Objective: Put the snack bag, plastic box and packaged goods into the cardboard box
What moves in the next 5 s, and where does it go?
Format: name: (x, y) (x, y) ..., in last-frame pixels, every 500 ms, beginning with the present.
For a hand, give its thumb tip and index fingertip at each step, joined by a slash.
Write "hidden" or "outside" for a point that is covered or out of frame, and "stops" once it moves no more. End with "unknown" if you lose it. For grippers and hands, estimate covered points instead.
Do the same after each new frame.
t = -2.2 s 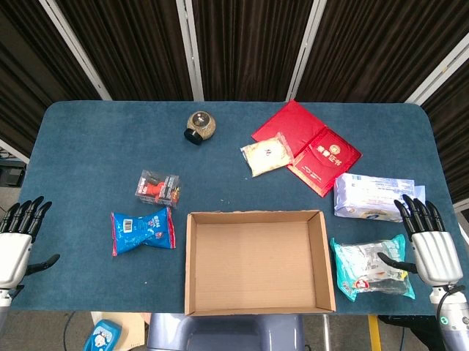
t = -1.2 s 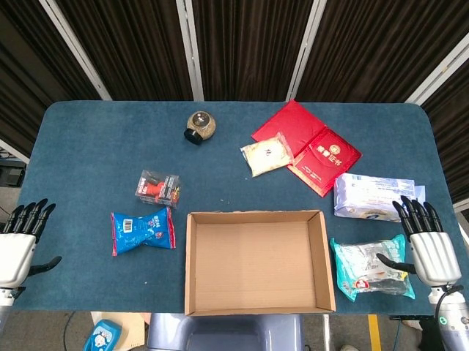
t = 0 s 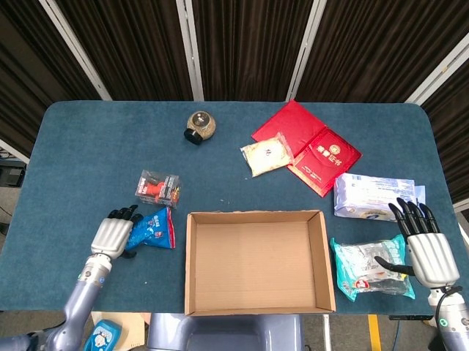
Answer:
blue snack bag: (144, 231) (146, 227) (157, 209) (207, 224) (230, 245) (230, 256) stops
clear plastic box with red contents: (158, 189) (158, 189) (158, 189) (158, 189) (158, 189) (158, 189) (158, 189) (162, 188) (176, 189) (213, 203) (235, 246)
left hand: (136, 254)/(142, 216) (134, 245)/(142, 216) (141, 227)/(149, 197) (192, 237)/(203, 208) (201, 234)/(215, 193) (167, 215)/(179, 164) (142, 204)/(151, 156) (153, 203)/(161, 162) (170, 203)/(177, 169) (197, 217)/(214, 179) (221, 257)/(243, 218)

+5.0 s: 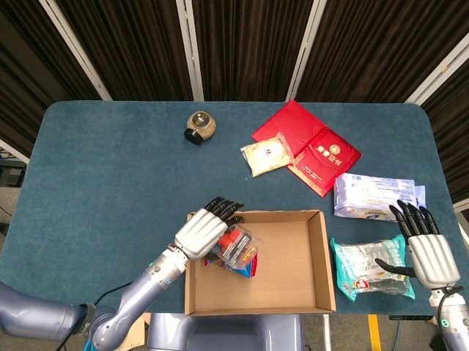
clear plastic box with red contents: (235, 246) (275, 245) (283, 244) (283, 244) (283, 244) (283, 244) (283, 244) (283, 244) (283, 244) hidden hidden
teal and clear packet: (372, 268) (372, 268) (372, 268) (372, 268) (373, 266) (376, 269) (380, 267) (381, 248) (344, 242) (298, 253) (281, 263)
left hand: (221, 257)/(243, 218) (193, 236)/(212, 188) (105, 243)/(106, 190) (77, 250)/(71, 195) (77, 249)/(70, 194) (75, 248)/(67, 192) (76, 248)/(67, 191) (76, 247)/(67, 191) (75, 247)/(66, 191) (73, 246)/(63, 190) (72, 245)/(61, 189)
right hand: (375, 260)/(390, 205) (375, 260)/(389, 206) (372, 265)/(382, 211) (361, 286)/(354, 233) (347, 283)/(341, 238) (343, 279)/(343, 245) (339, 269)/(343, 241) (334, 250)/(342, 221) (297, 250)/(304, 217) (258, 264)/(255, 222) (260, 251)/(251, 194)

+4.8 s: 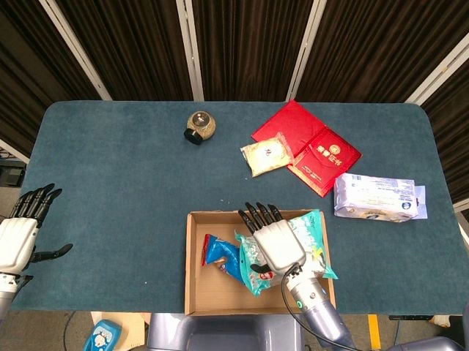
blue snack bag: (230, 260) (223, 267) (221, 268) stops
teal and clear packet: (284, 252) (277, 279) stops
lavender tissue pack: (377, 197) (377, 197) (377, 197) (377, 197) (377, 197) (377, 197) (361, 196) (321, 193) (284, 219) (265, 250) (256, 257)
right hand: (251, 266)/(239, 211) (274, 227)/(268, 169) (331, 203)/(335, 148) (363, 208)/(369, 159) (369, 215)/(376, 170) (374, 219)/(377, 176) (357, 210)/(365, 175) (328, 214)/(327, 171) (299, 240)/(291, 192) (287, 265)/(272, 213) (284, 264)/(267, 207)

